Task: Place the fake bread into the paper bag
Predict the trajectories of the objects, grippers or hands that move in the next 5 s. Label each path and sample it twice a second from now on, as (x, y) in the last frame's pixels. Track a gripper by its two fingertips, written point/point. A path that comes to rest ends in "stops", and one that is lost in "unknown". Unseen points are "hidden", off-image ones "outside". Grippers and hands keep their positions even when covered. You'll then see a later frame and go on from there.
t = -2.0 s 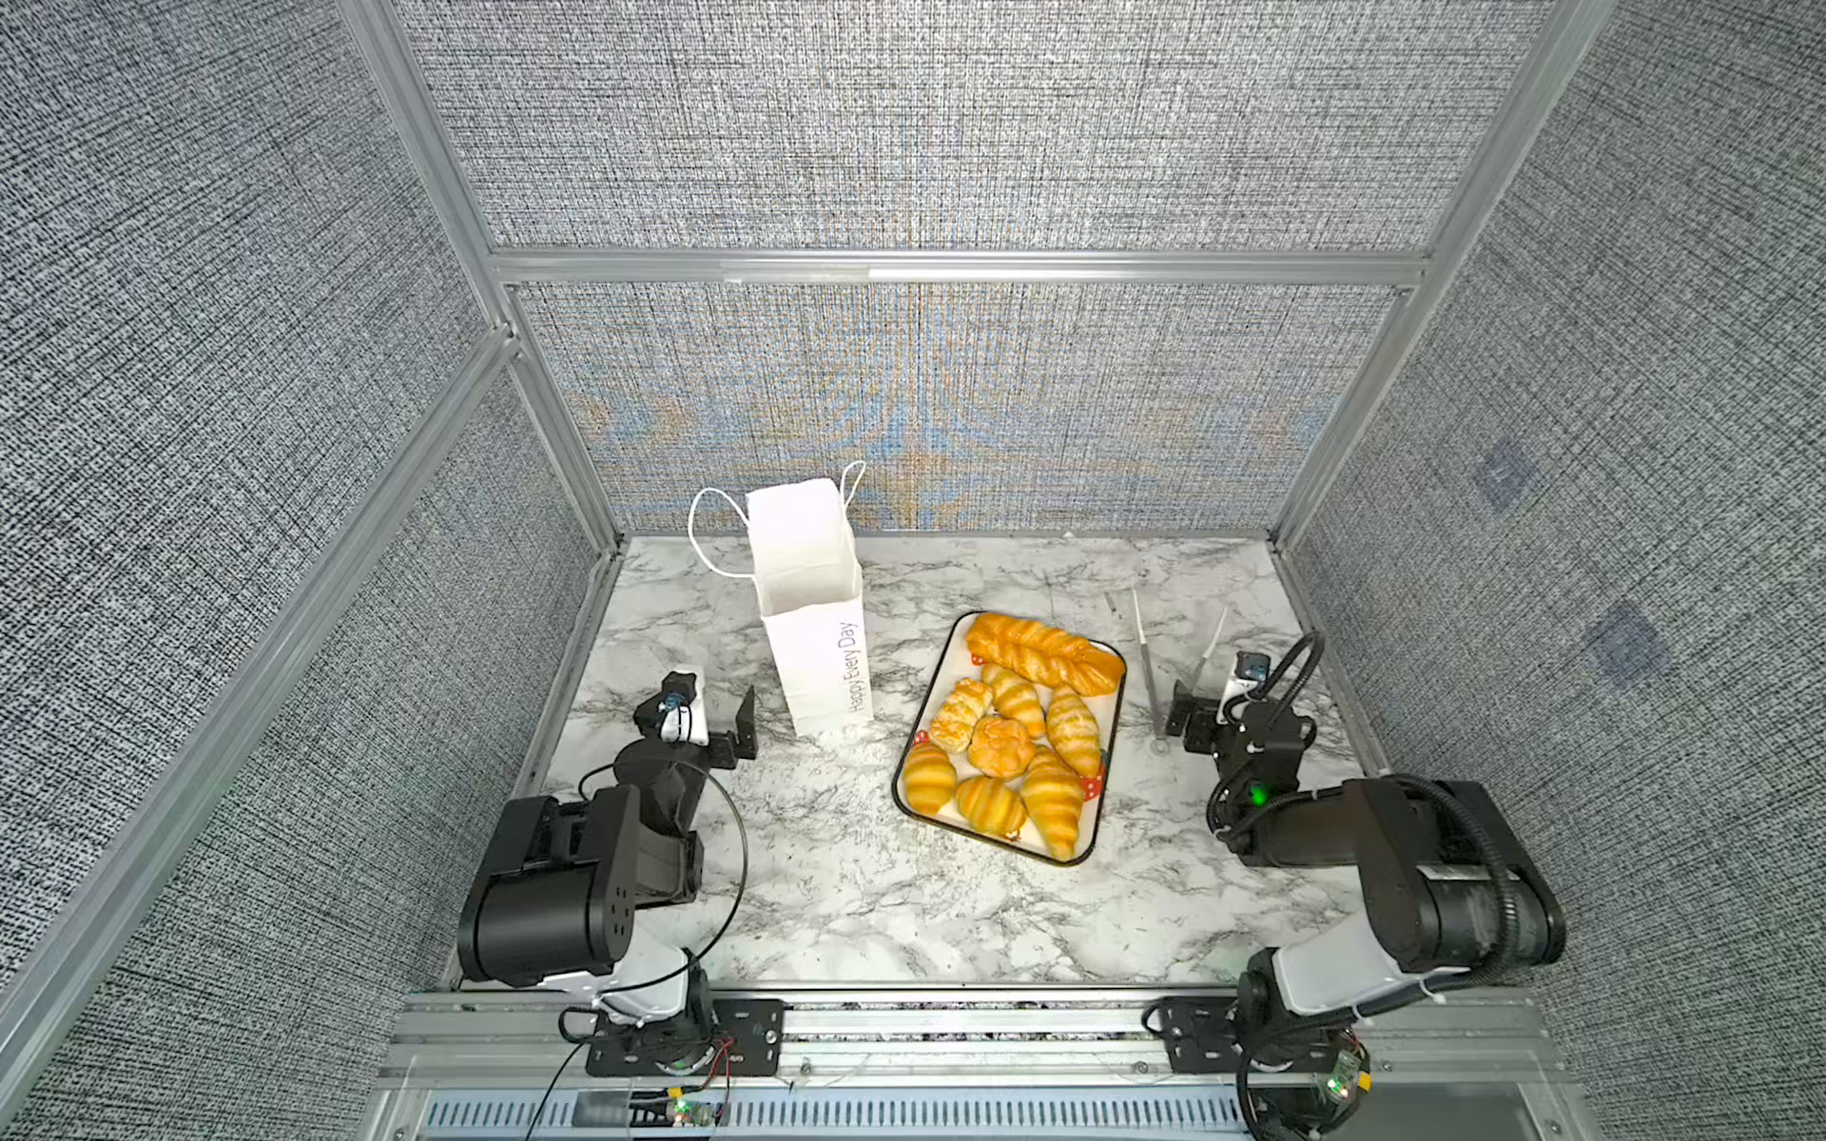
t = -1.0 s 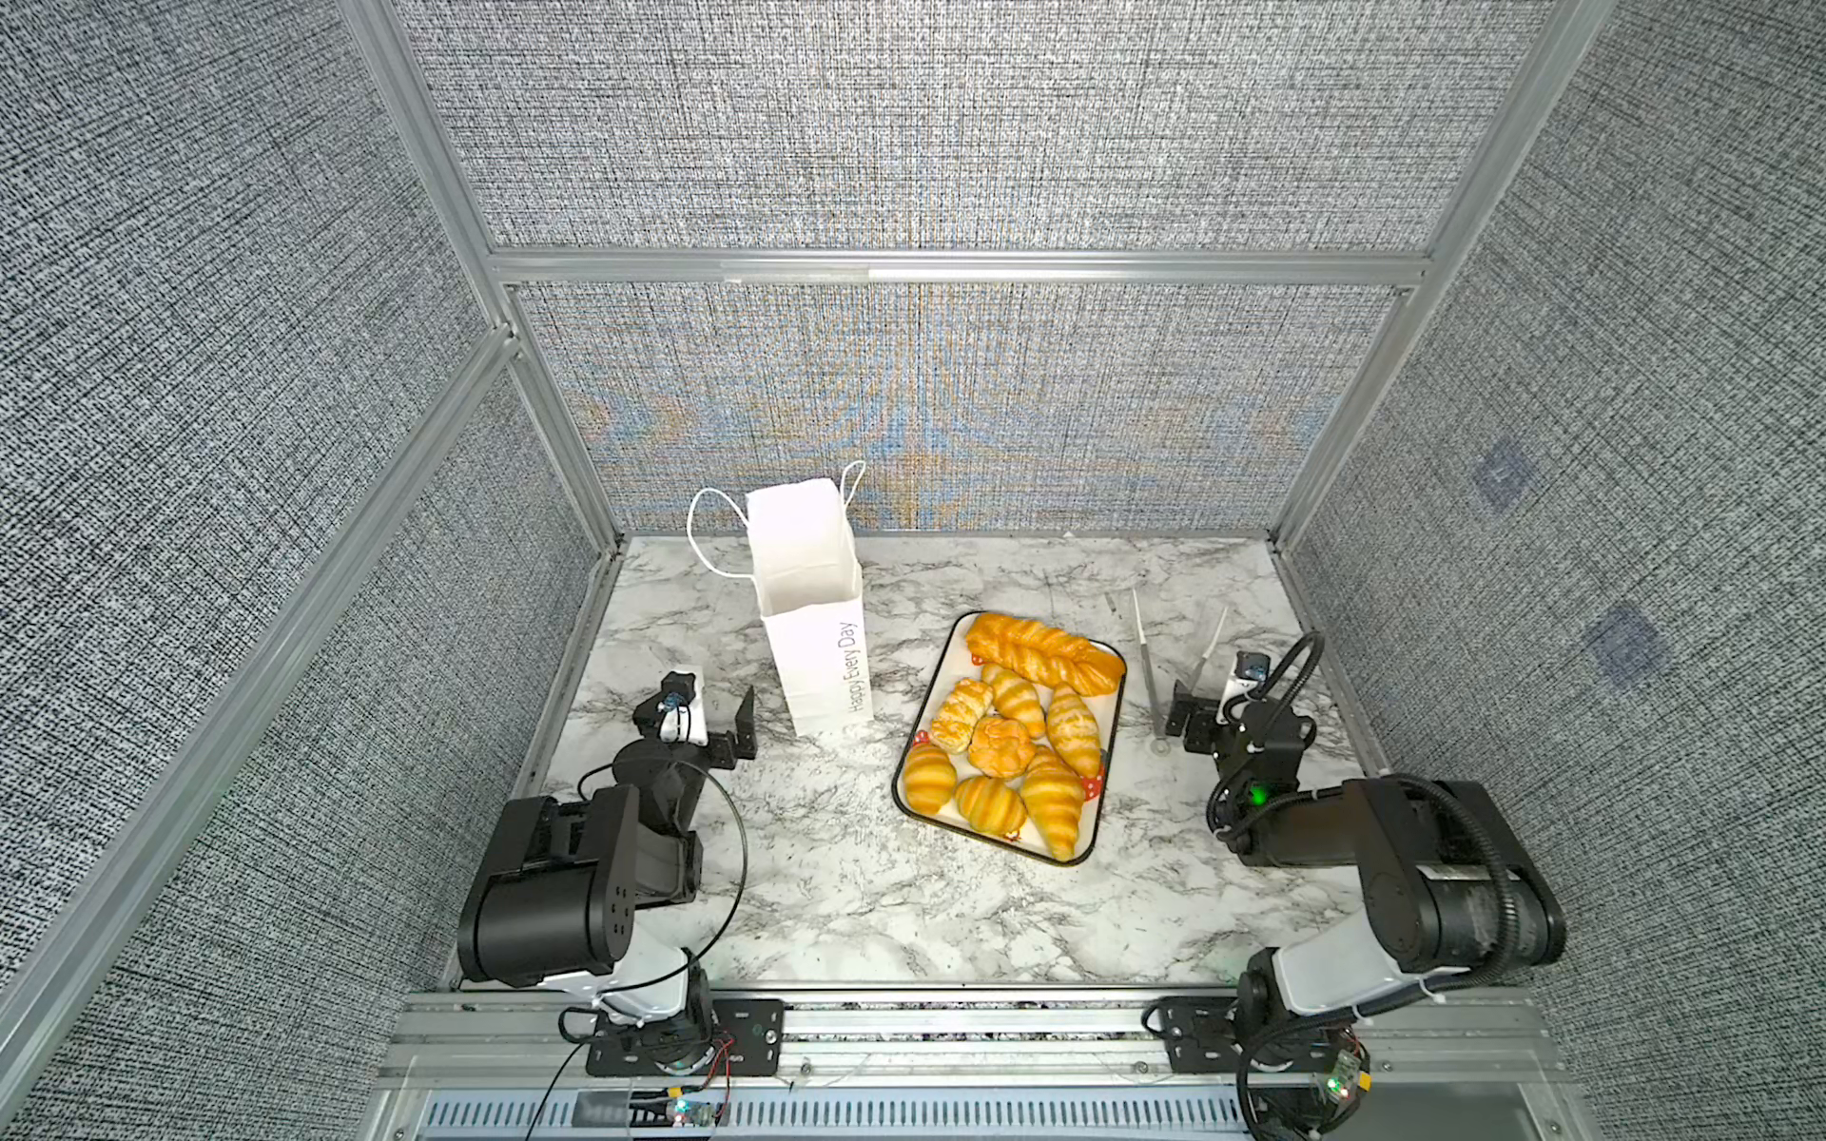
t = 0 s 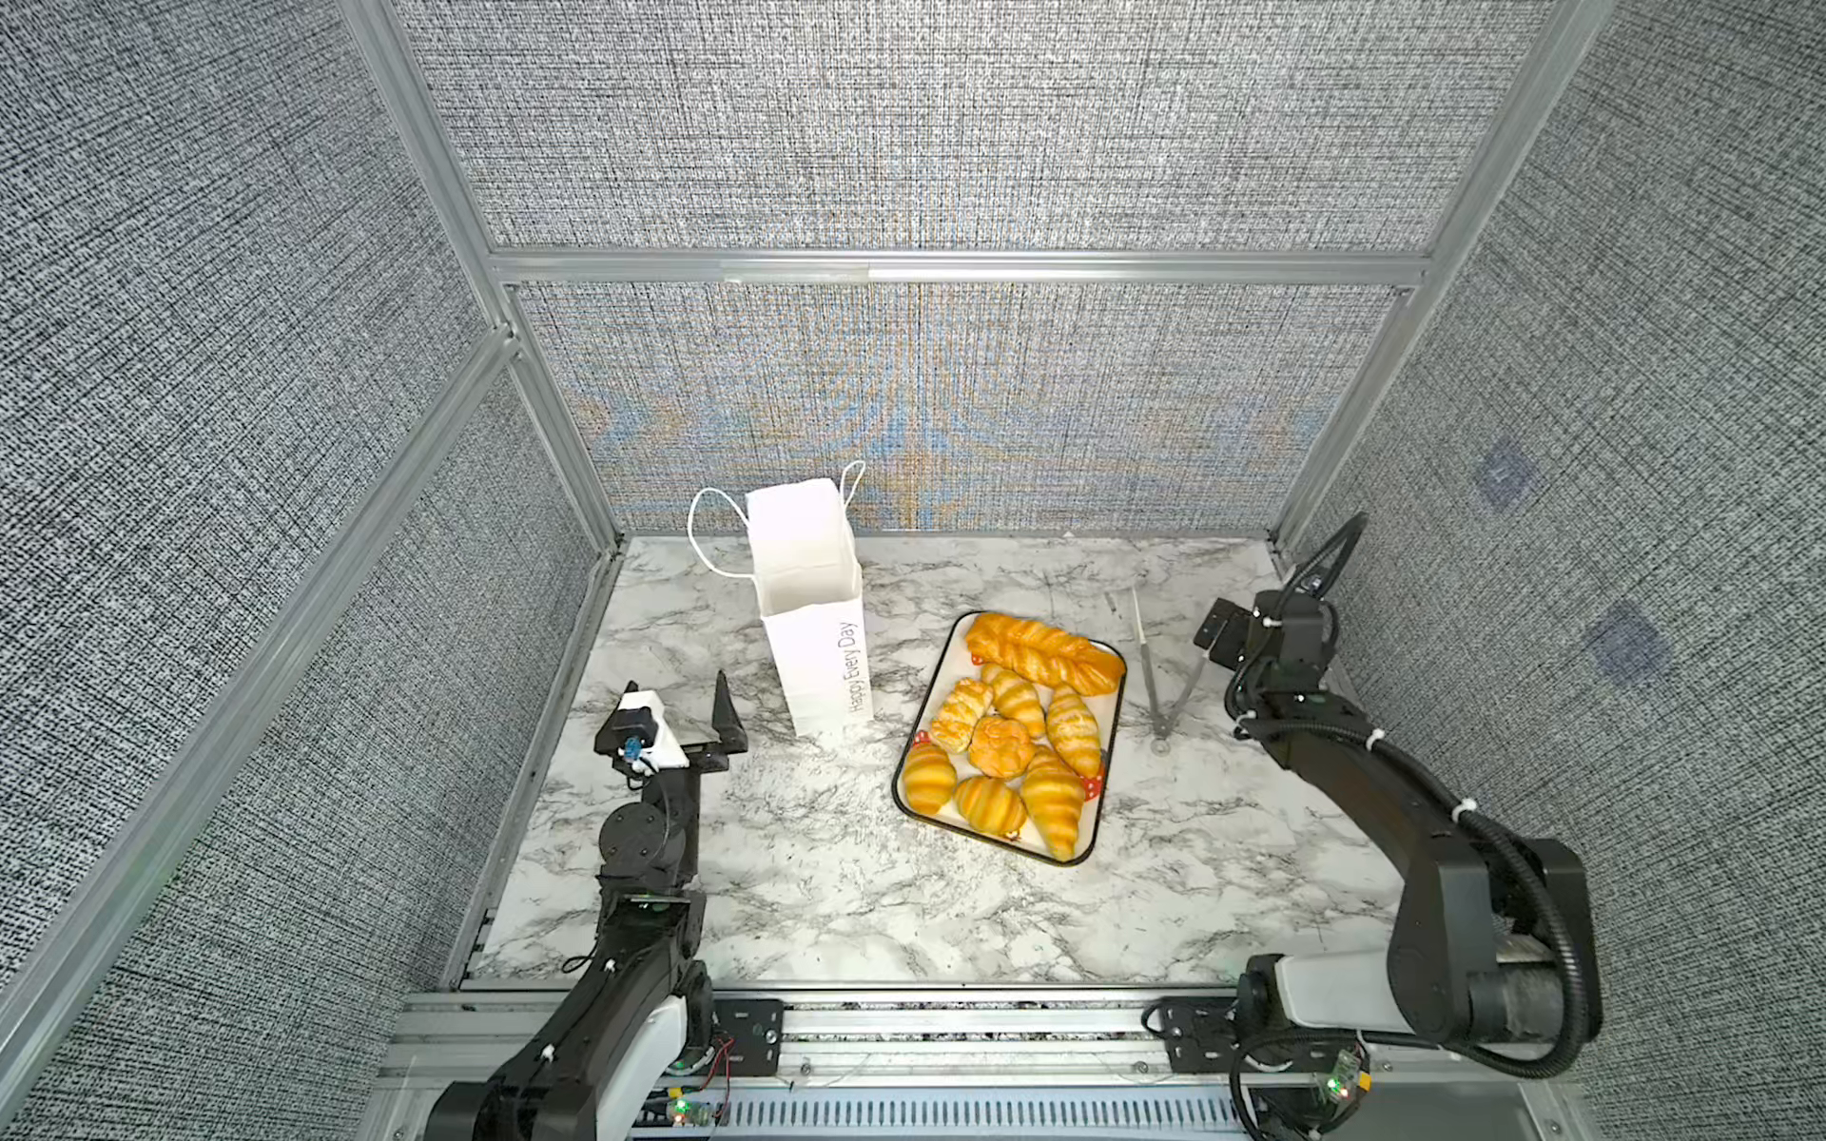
robot's left gripper: (636, 684)/(720, 674) (619, 624)/(695, 596) (644, 558)/(717, 535) (706, 559)/(761, 543) (740, 575)/(774, 566) (744, 574)/(769, 568) (744, 570)/(764, 567) (744, 572)/(757, 569) stops
robot's right gripper: (1223, 609)/(1294, 640) (1199, 631)/(1268, 664) (1175, 657)/(1243, 685) (1168, 668)/(1237, 694) (1158, 674)/(1226, 698) (1151, 679)/(1218, 702) (1139, 690)/(1204, 710) (1135, 690)/(1197, 708) (1138, 679)/(1197, 694) (1145, 684)/(1195, 698) (1152, 690)/(1196, 702)

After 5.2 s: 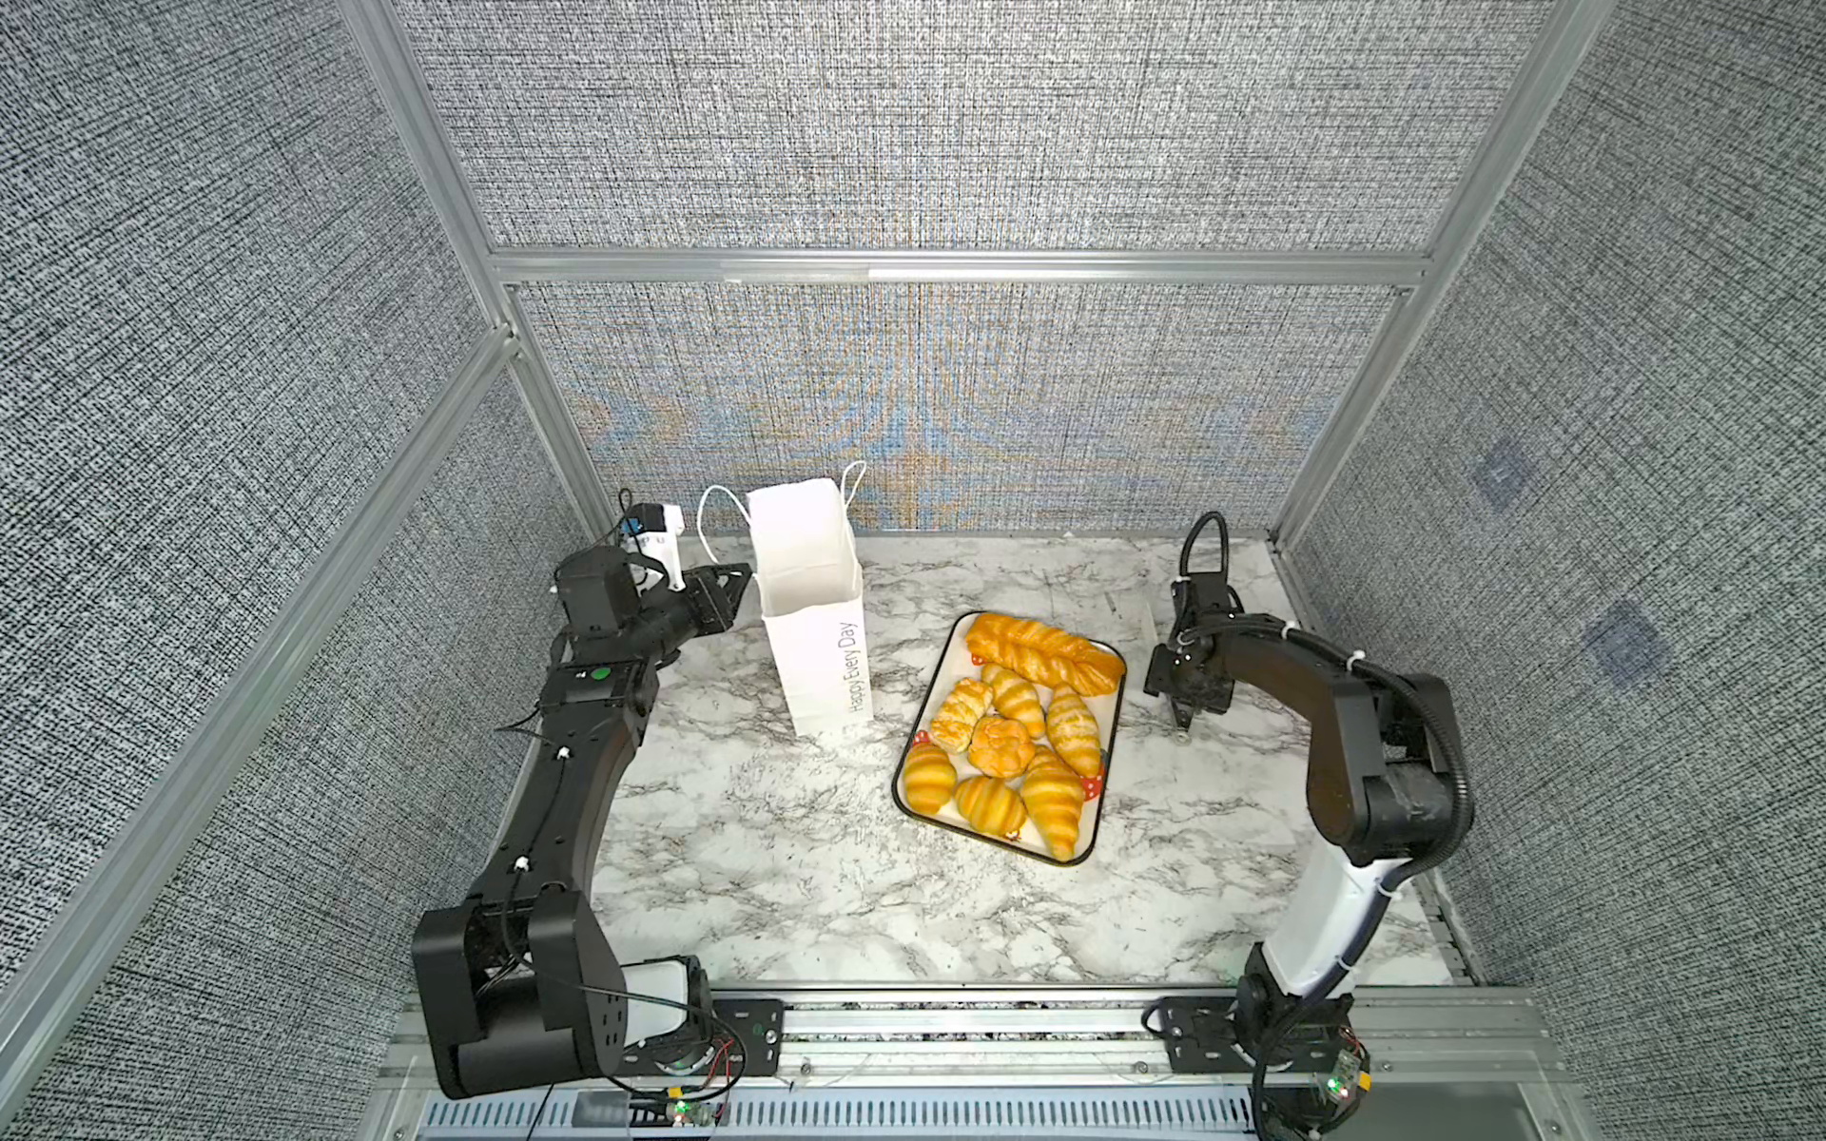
tongs with white slotted tips: (1184, 648) (1192, 641) (1190, 641) (1161, 670) (1132, 717) (1117, 737) (1110, 751) (1105, 751) (1108, 739) (1108, 697) (1077, 640)
oval striped bread roll: (1073, 733) (1073, 733) (1073, 733) (1073, 733) (1073, 733) (1073, 733) (1073, 733) (1073, 733) (1075, 719) (1069, 666) (1027, 597)
robot's right gripper: (1157, 687)/(1198, 698) (1173, 684)/(1201, 691) (1165, 671)/(1193, 676) (1132, 693)/(1161, 696) (1133, 744)/(1163, 744) (1117, 771)/(1150, 771) (1106, 779)/(1142, 779) (1096, 781)/(1131, 782) (1105, 776)/(1131, 776) (1109, 730)/(1133, 731) (1076, 673)/(1097, 675)

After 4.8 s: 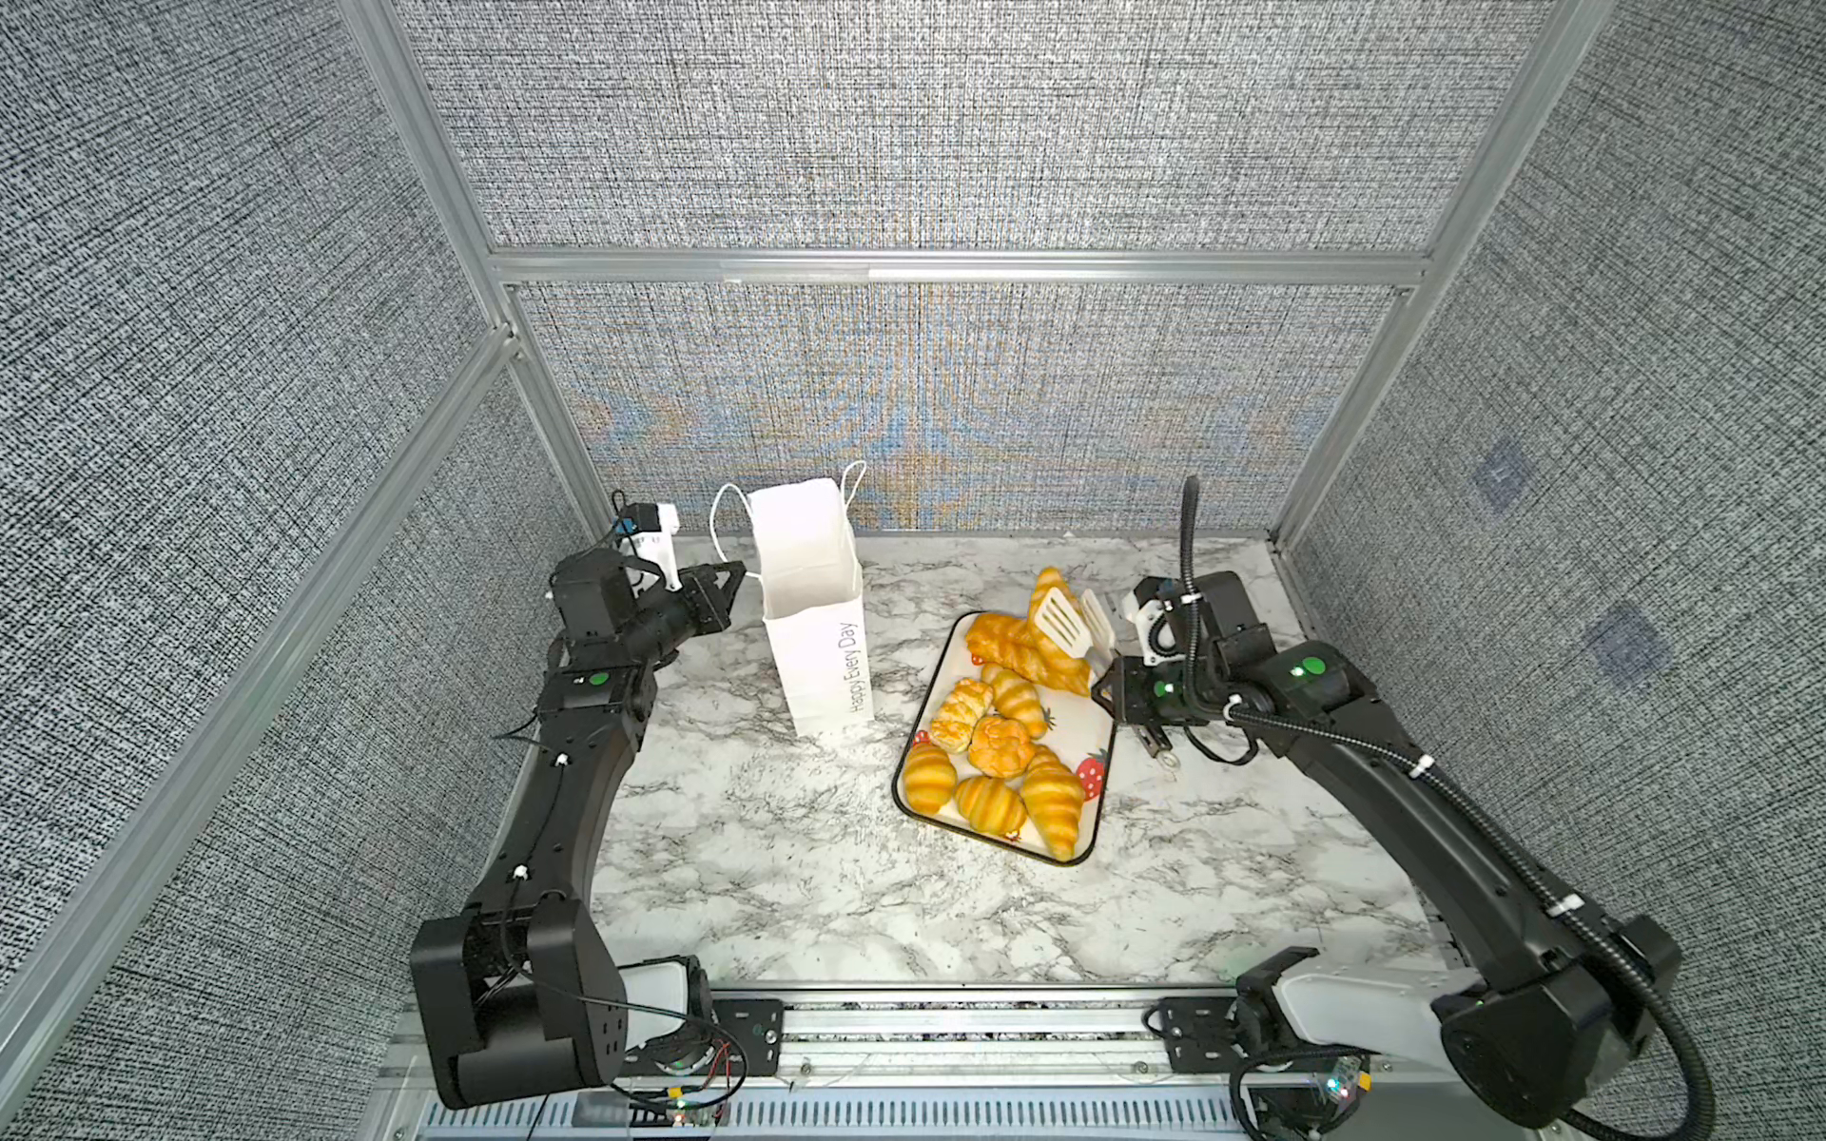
tongs with white slotted tips: (1101, 659) (1041, 610) (943, 578) (872, 564) (865, 560) (898, 563) (884, 565) (882, 561) (884, 545) (912, 536) (987, 561)
oval striped bread roll: (1056, 616) (984, 568) (877, 536) (803, 521) (798, 519) (838, 520) (823, 533) (816, 568) hidden (816, 633) (816, 633)
robot's right gripper: (1095, 693)/(1119, 694) (1033, 645)/(1053, 645) (940, 613)/(958, 610) (872, 605)/(889, 601) (871, 589)/(888, 587) (902, 593)/(918, 594) (885, 596)/(904, 596) (876, 598)/(904, 599) (874, 578)/(902, 577) (897, 566)/(927, 562) (984, 587)/(1015, 586)

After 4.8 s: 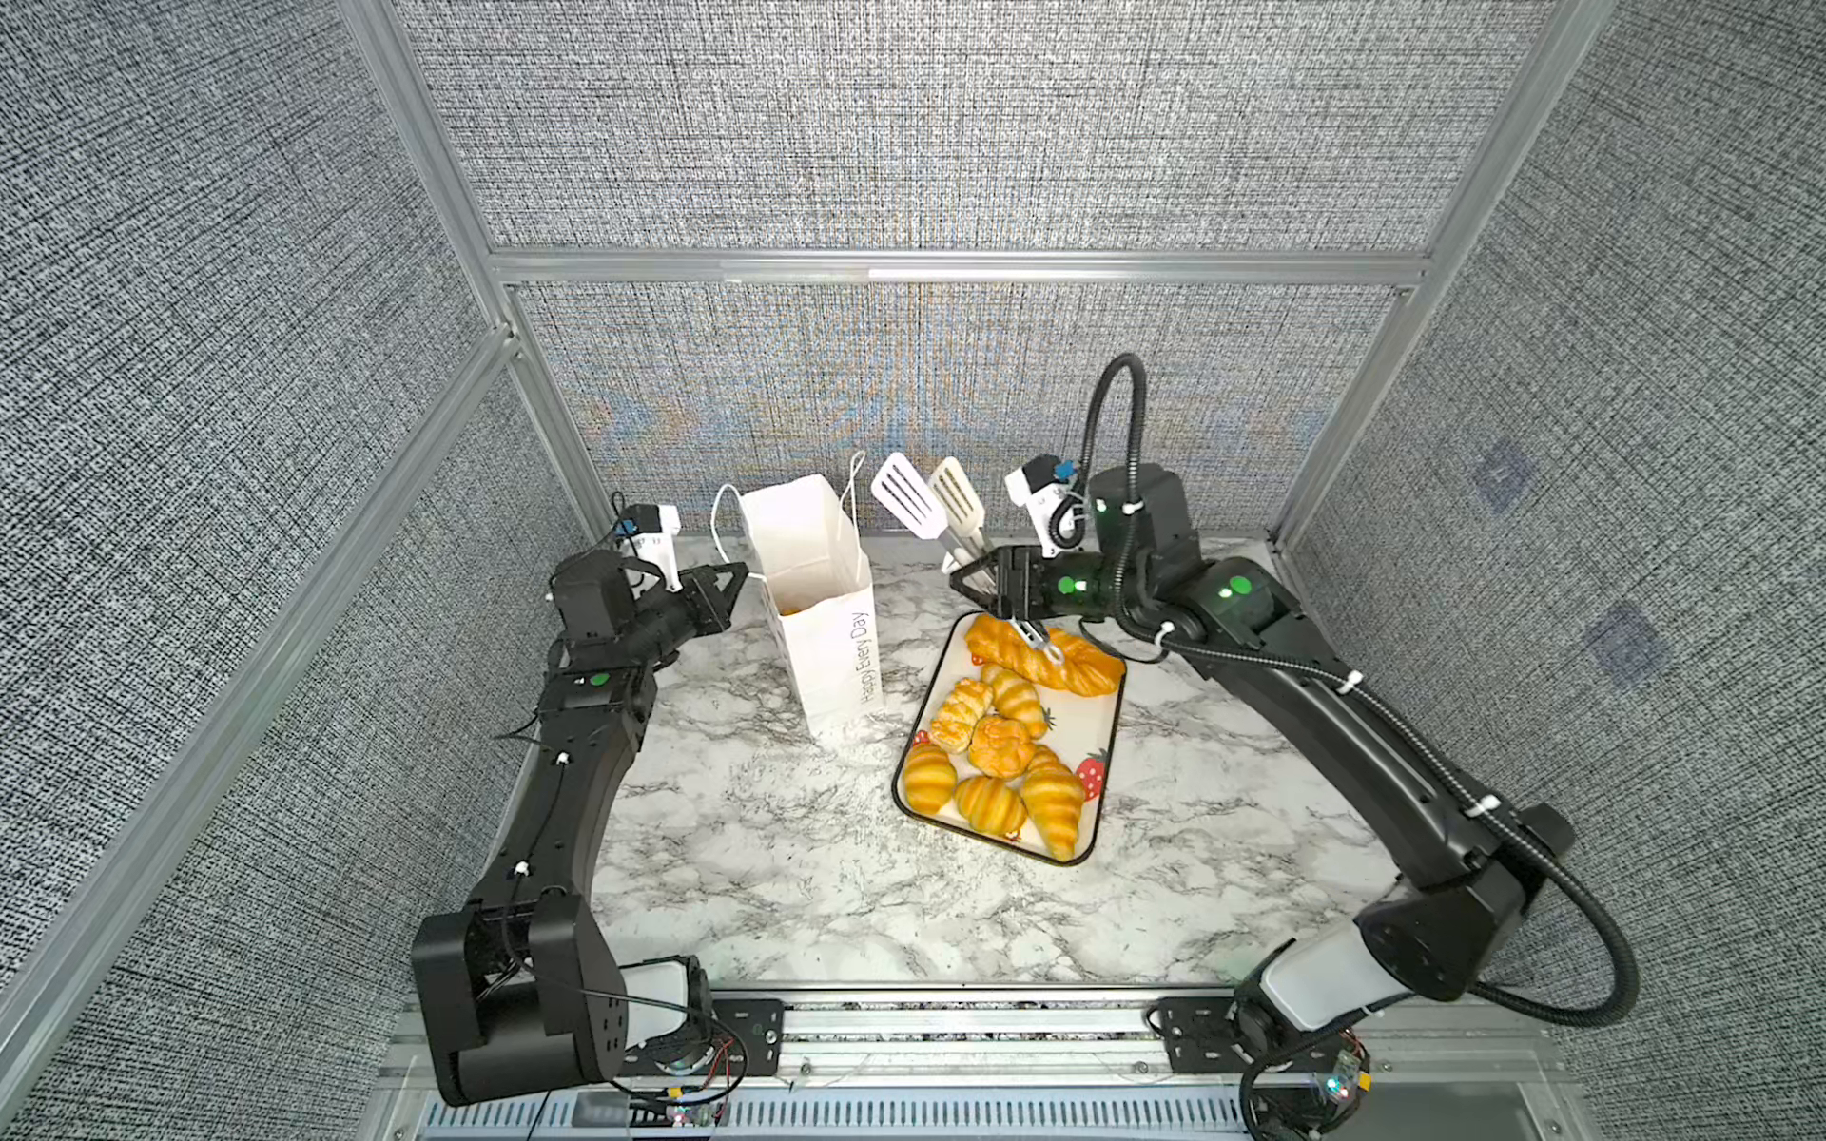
tongs with white slotted tips: (964, 545) (1032, 592) (1063, 657) (1073, 699) (1091, 745) (1104, 789) (1102, 809) (1098, 816) (1096, 816) (1099, 799) (1100, 767)
large croissant: (1053, 802) (1053, 802) (1053, 802) (1053, 802) (1053, 802) (1053, 802) (1053, 802) (1053, 802) (1053, 802) (1051, 786) (1047, 748)
robot's right gripper: (953, 579)/(984, 577) (1028, 621)/(1061, 622) (1054, 695)/(1088, 698) (1059, 730)/(1094, 734) (1081, 778)/(1117, 782) (1098, 822)/(1136, 828) (1097, 849)/(1138, 855) (1088, 851)/(1129, 857) (1085, 849)/(1122, 854) (1098, 845)/(1124, 848) (1106, 817)/(1131, 820)

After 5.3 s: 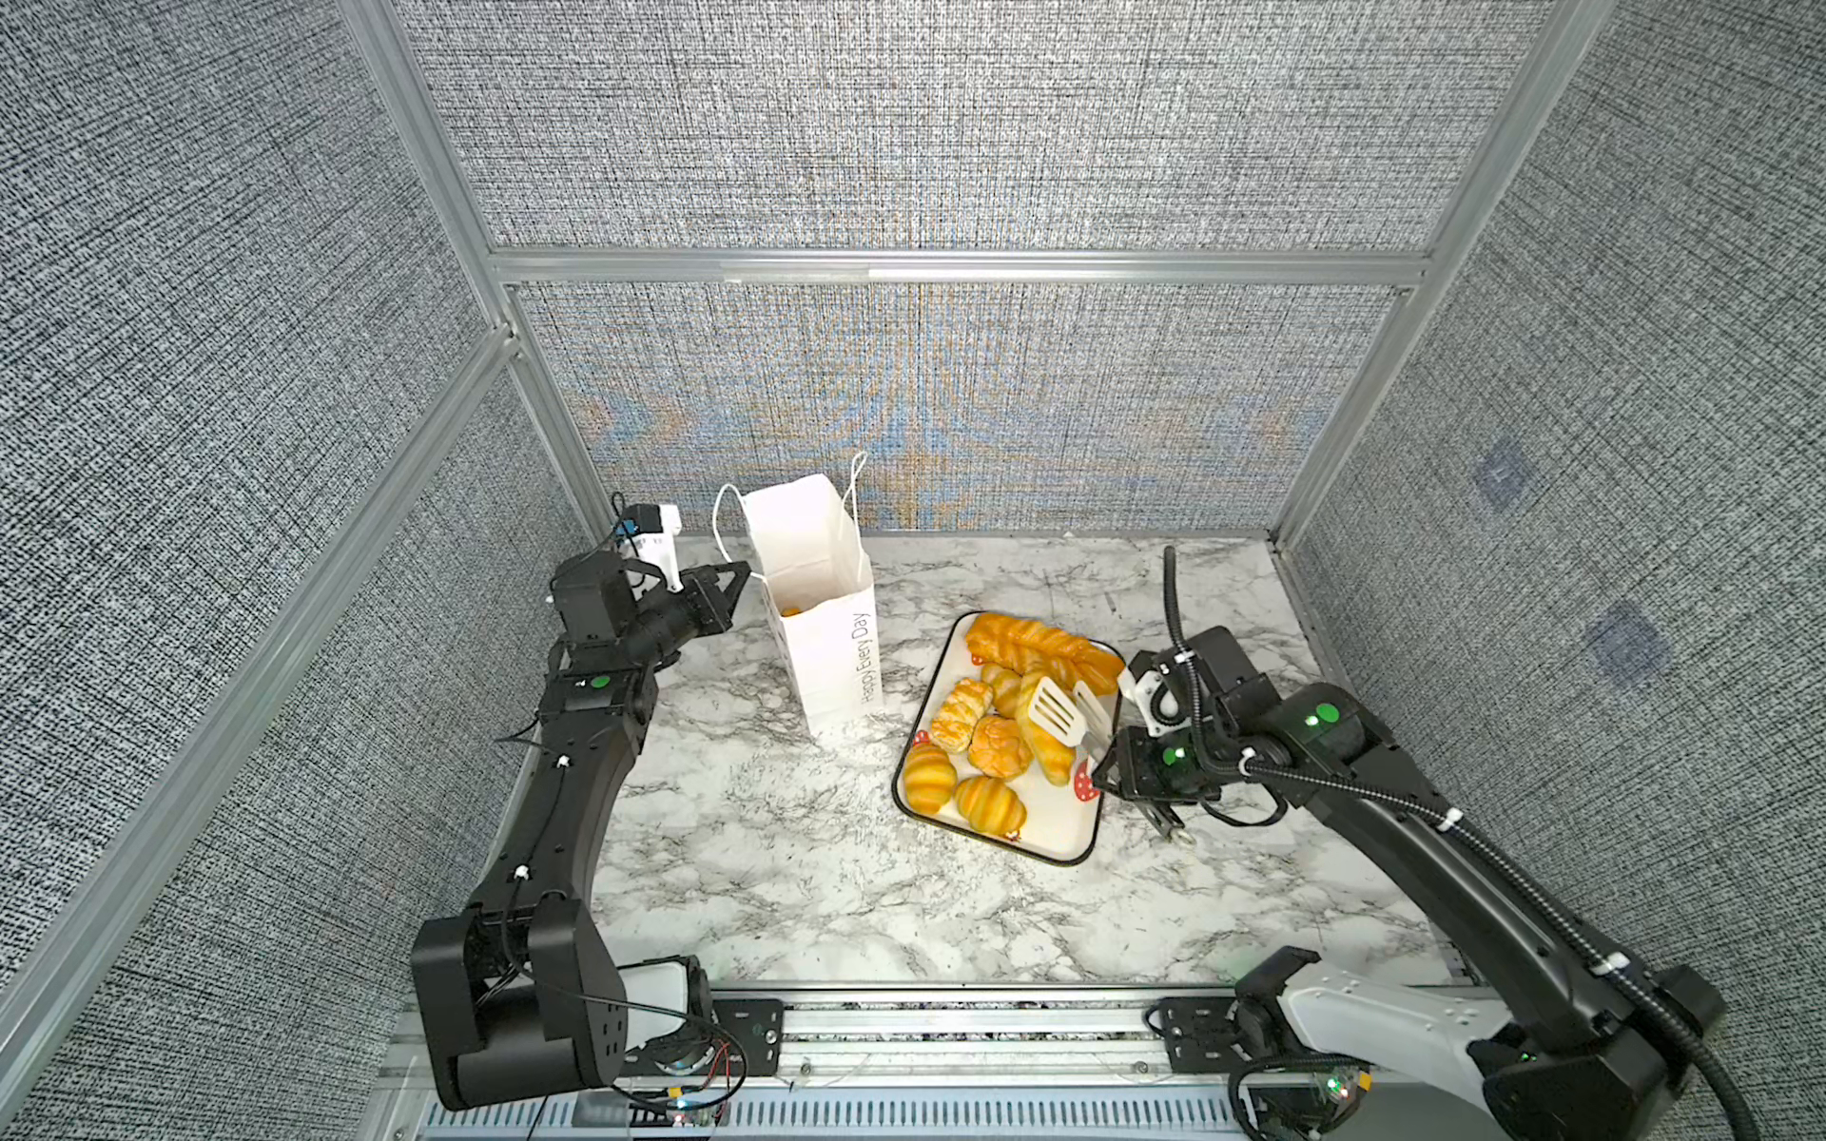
tongs with white slotted tips: (1101, 750) (1071, 659) (1010, 571) (920, 540) (870, 545) (865, 560) (861, 576) (859, 576) (883, 553) (939, 568) (1007, 610)
large croissant: (1044, 727) (1010, 615) (943, 523) (847, 494) (802, 511) (801, 533) (799, 556) hidden (821, 616) stops
robot's right gripper: (1096, 780)/(1120, 782) (1069, 693)/(1092, 696) (1001, 600)/(1021, 601) (911, 568)/(931, 566) (871, 580)/(892, 577) (871, 604)/(892, 602) (862, 616)/(888, 613) (859, 613)/(891, 610) (872, 589)/(905, 585) (937, 571)/(972, 566) (1014, 626)/(1050, 624)

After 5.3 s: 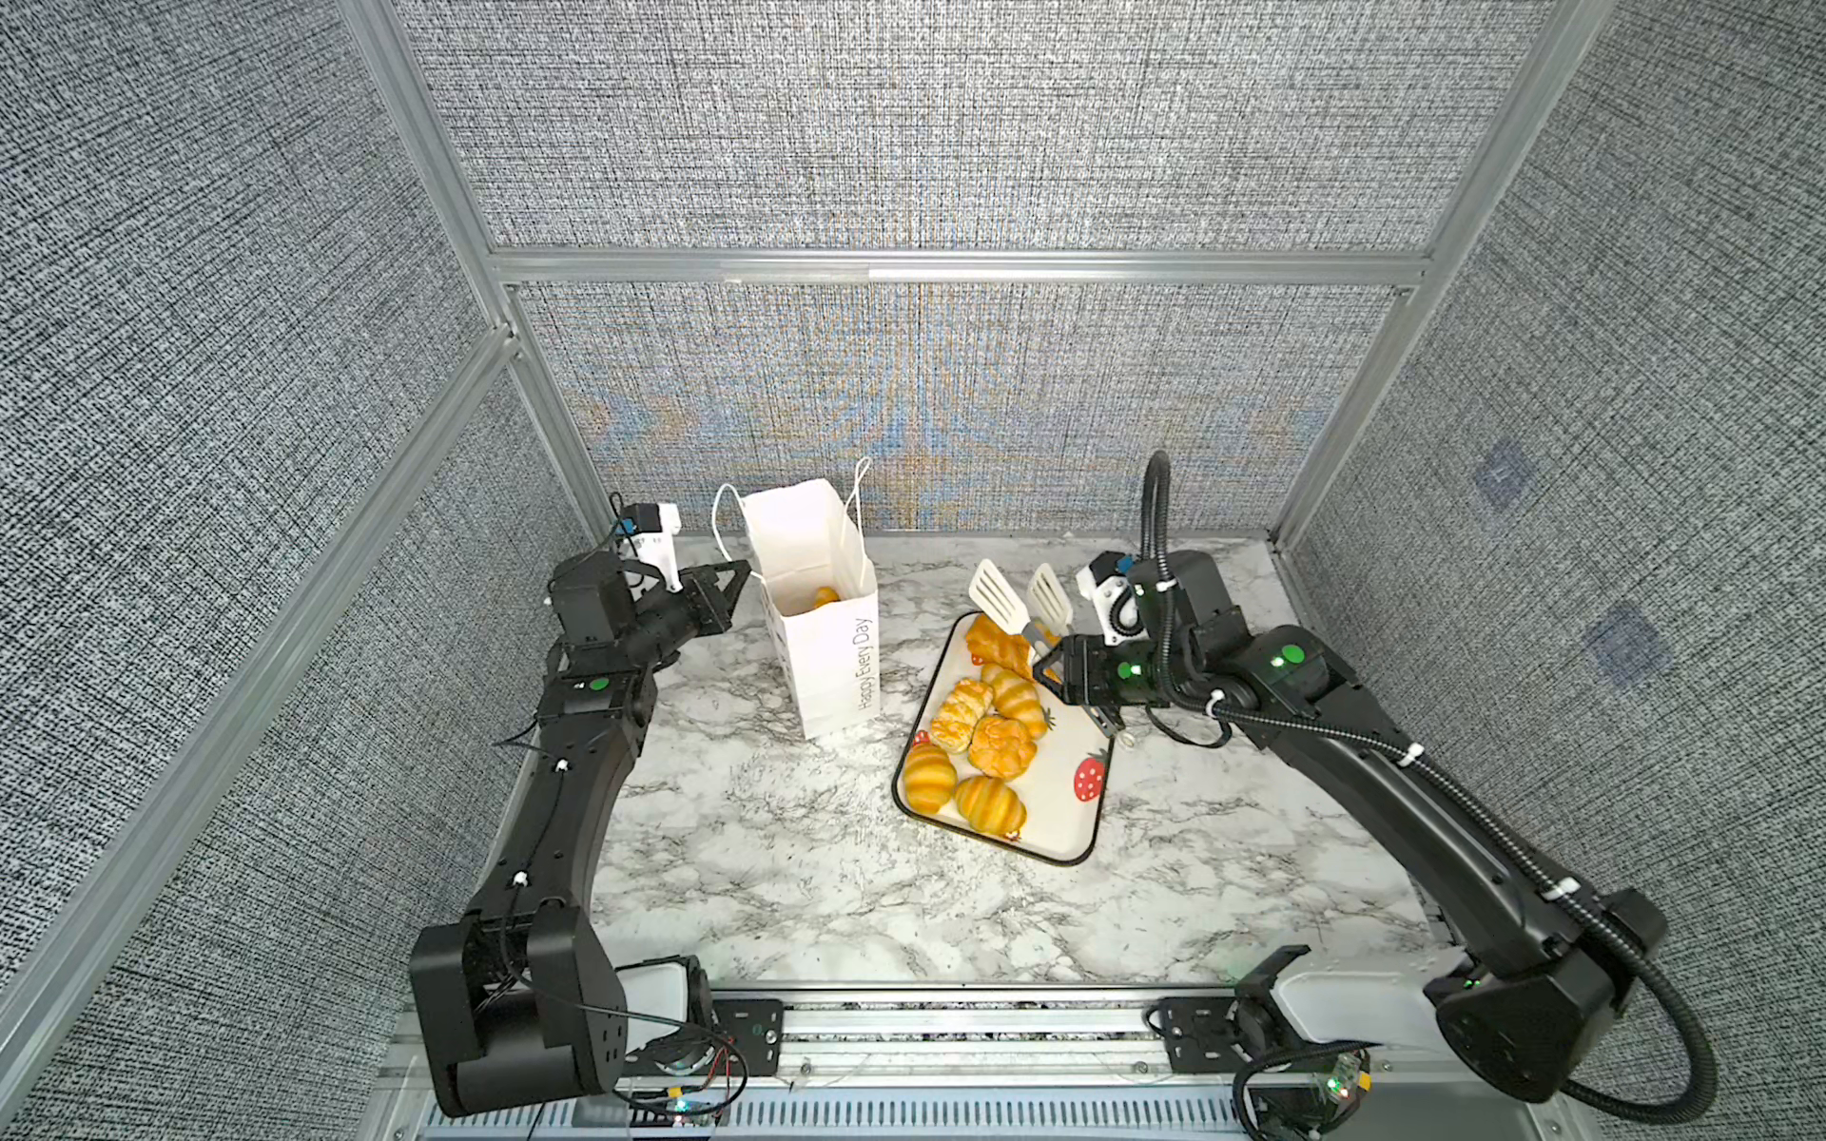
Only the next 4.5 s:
tongs with white slotted tips: (1047, 636) (1057, 705) (1062, 751) (1063, 774) (1063, 770) (1064, 770) (1070, 767) (1067, 705) (1036, 638) (972, 595)
round flower-shaped bun: (999, 747) (999, 747) (999, 747) (999, 747) (999, 747) (999, 747) (1001, 742) (999, 673) (958, 602) (888, 560)
robot's right gripper: (1036, 672)/(1072, 672) (1046, 738)/(1082, 740) (1055, 798)/(1091, 803) (1047, 802)/(1082, 808) (1048, 798)/(1075, 803) (1053, 799)/(1070, 802) (1057, 796)/(1072, 798) (1058, 735)/(1073, 736) (1033, 668)/(1048, 668) (970, 627)/(985, 624)

